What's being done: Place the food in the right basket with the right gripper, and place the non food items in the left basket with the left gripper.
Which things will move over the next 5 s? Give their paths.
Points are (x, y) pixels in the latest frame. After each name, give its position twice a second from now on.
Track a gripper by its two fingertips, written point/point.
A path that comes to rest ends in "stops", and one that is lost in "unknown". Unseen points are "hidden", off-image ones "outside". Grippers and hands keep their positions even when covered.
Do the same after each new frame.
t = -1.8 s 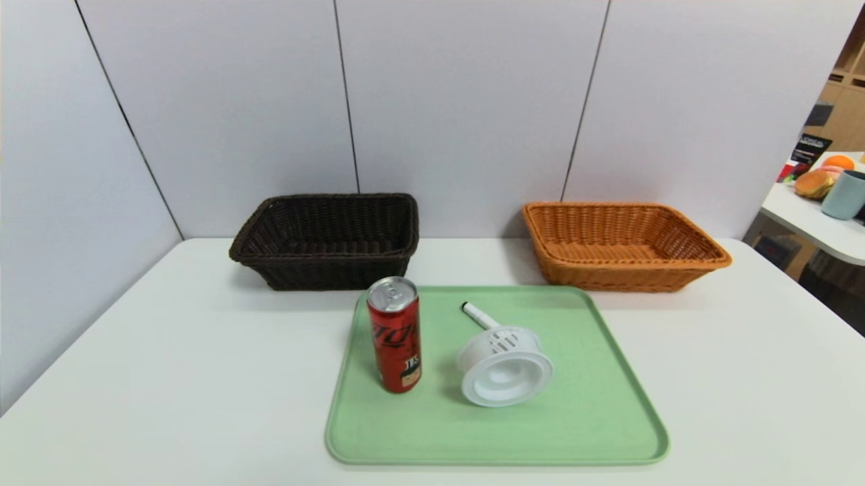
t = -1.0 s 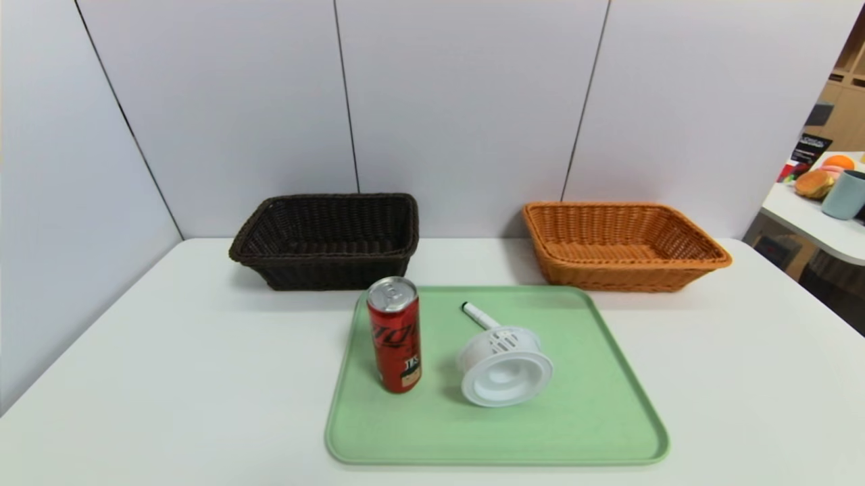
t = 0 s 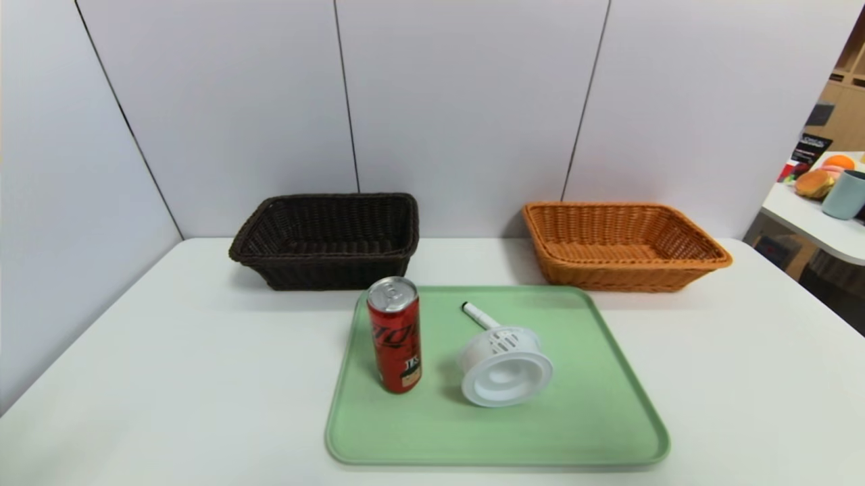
robot's left gripper: outside outside/(74, 225) (18, 246)/(115, 263) (30, 301)/(123, 321) (28, 326)/(120, 350) (19, 353)/(112, 380) (8, 351)/(102, 381) stops
robot's right gripper: outside (850, 23)/outside (676, 98)/(762, 144) (569, 199)/(659, 277) (523, 240)/(592, 336) (494, 262)/(558, 363) (478, 283)/(541, 379) (485, 294)/(541, 380) (480, 300)/(532, 381) (484, 300)/(533, 378) (480, 316)/(530, 393)

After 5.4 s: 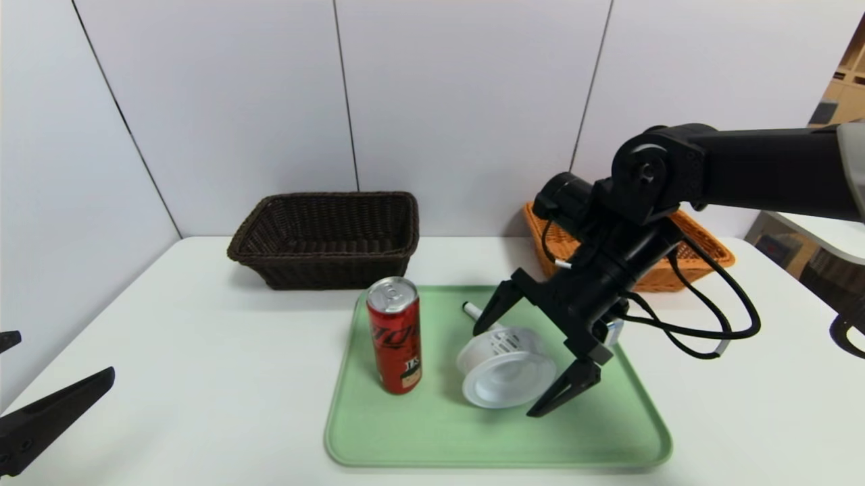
white plastic strainer cup: (506, 366) (506, 366) (506, 366) (506, 366) (504, 368) (502, 371) (505, 341) (502, 224) (474, 131) (426, 119) (381, 128)
robot's right gripper: (479, 330)/(530, 408) (477, 336)/(526, 411) (476, 336)/(524, 410) (482, 338)/(518, 394) (491, 354)/(505, 375) (490, 353)/(505, 377) (500, 320)/(526, 357) (484, 157)/(500, 197) (474, 144)/(494, 160) (421, 116)/(441, 122) (378, 143)/(398, 146)

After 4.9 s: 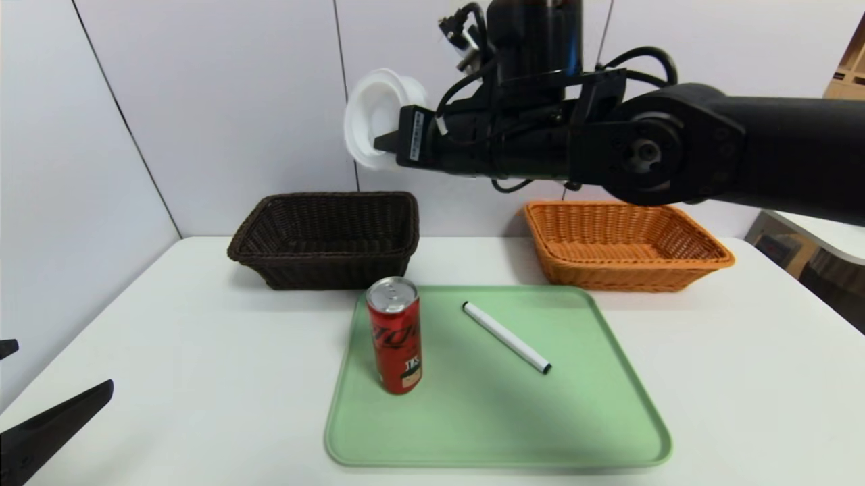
white plastic strainer cup: (387, 119) (368, 153) (370, 182) (377, 192) (374, 201) (370, 209) (339, 231) (332, 245) stops
robot's left gripper: (3, 354)/(98, 388) (6, 357)/(101, 391) (18, 342)/(113, 372) (48, 317)/(141, 341) (62, 315)/(153, 337) (65, 316)/(155, 338) (69, 316)/(159, 338) (74, 302)/(163, 324) (165, 297)/(235, 340) (273, 306)/(329, 358) (327, 307)/(379, 360)
robot's right gripper: (386, 133)/(406, 137) (369, 162)/(387, 164) (369, 190)/(386, 190) (377, 201)/(393, 200) (374, 209)/(389, 208) (372, 217)/(388, 215) (360, 220)/(397, 216) (351, 184)/(401, 182) (403, 79)/(467, 86) (530, 35)/(598, 42) (597, 17)/(670, 27)

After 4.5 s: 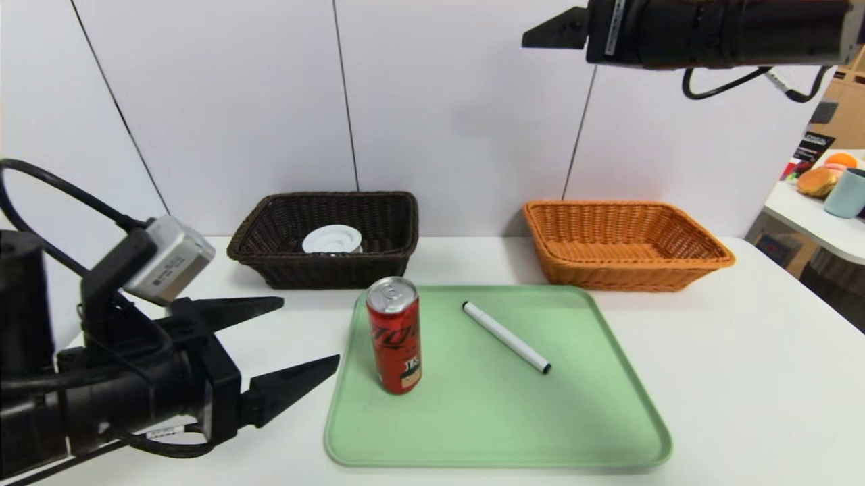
robot's left gripper: (279, 307)/(335, 359) (327, 308)/(379, 360) (299, 313)/(357, 358) (248, 297)/(318, 329) (206, 288)/(281, 312) (185, 285)/(264, 308) (178, 288)/(258, 310) (155, 291)/(240, 310) (143, 293)/(230, 311) stops
robot's right gripper: (537, 29)/(606, 37) (598, 21)/(671, 30) (599, 152)/(665, 152) (580, 264)/(637, 247) (537, 334)/(586, 294) (474, 358)/(524, 303) (435, 368)/(487, 309) (406, 368)/(459, 311) (388, 357)/(442, 305) (371, 349)/(424, 301) (367, 348)/(420, 304)

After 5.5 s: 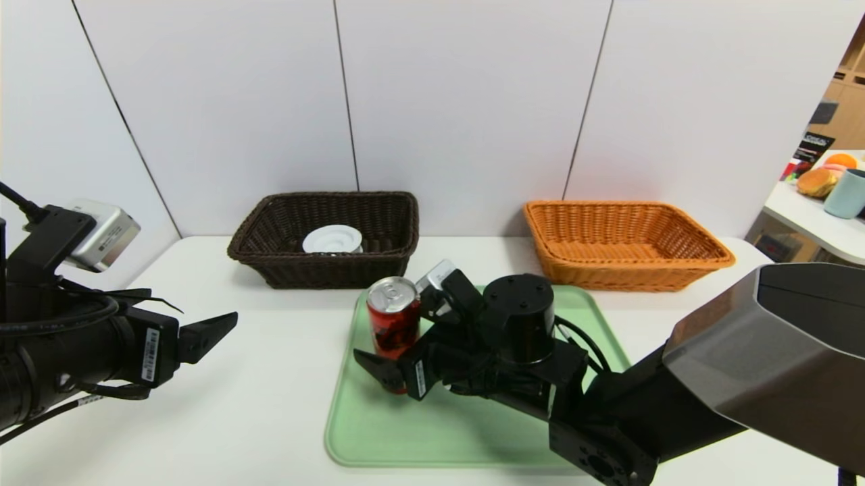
red soda can: (396, 335) (397, 333) (401, 329) (401, 280) (497, 138) (619, 120) (636, 152) (633, 171) (631, 190) (628, 208) (626, 216)
robot's left gripper: (144, 298)/(231, 317) (146, 299)/(232, 318) (146, 304)/(231, 323) (146, 312)/(231, 332) (148, 315)/(232, 335) (155, 314)/(238, 335) (161, 313)/(243, 333) (166, 306)/(247, 326) stops
robot's right gripper: (360, 342)/(413, 300) (363, 338)/(409, 302) (372, 331)/(402, 308) (376, 288)/(408, 269) (476, 122)/(510, 119) (605, 118)/(637, 117) (617, 152)/(648, 152) (615, 177)/(646, 176) (613, 189)/(643, 189) (612, 207)/(641, 207) (610, 214)/(639, 215)

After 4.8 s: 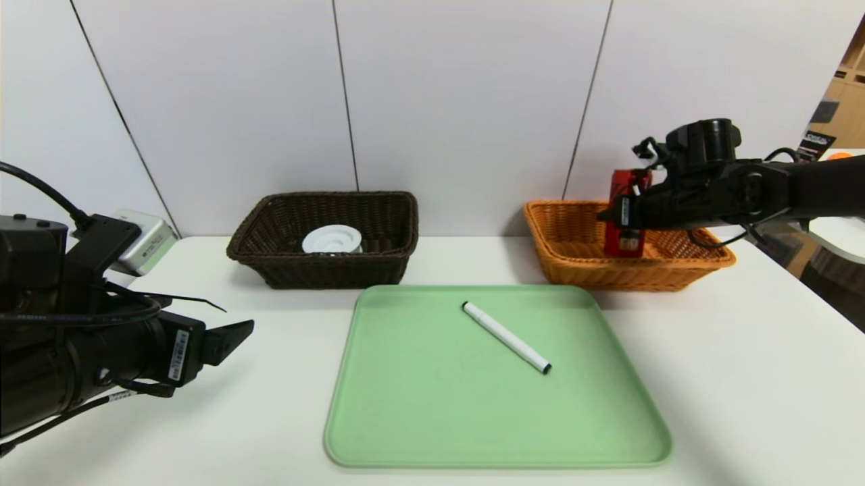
red soda can: (627, 215) (623, 219) (608, 227) (602, 233) (596, 238) stops
robot's left gripper: (167, 305)/(247, 325) (167, 305)/(247, 325) (167, 306)/(248, 326) (170, 299)/(250, 319) (175, 293)/(255, 313) (183, 293)/(262, 315) (211, 292)/(286, 321) (272, 282)/(342, 321) (302, 280)/(371, 323) (309, 281)/(377, 325) (347, 240)/(420, 284)
robot's right gripper: (611, 213)/(640, 213) (608, 215)/(640, 216) (601, 217)/(645, 217) (600, 210)/(650, 211) (610, 164)/(667, 163) (635, 113)/(702, 112) (692, 94)/(771, 93) (780, 187)/outside (813, 211)/outside (819, 204)/outside (825, 189)/outside

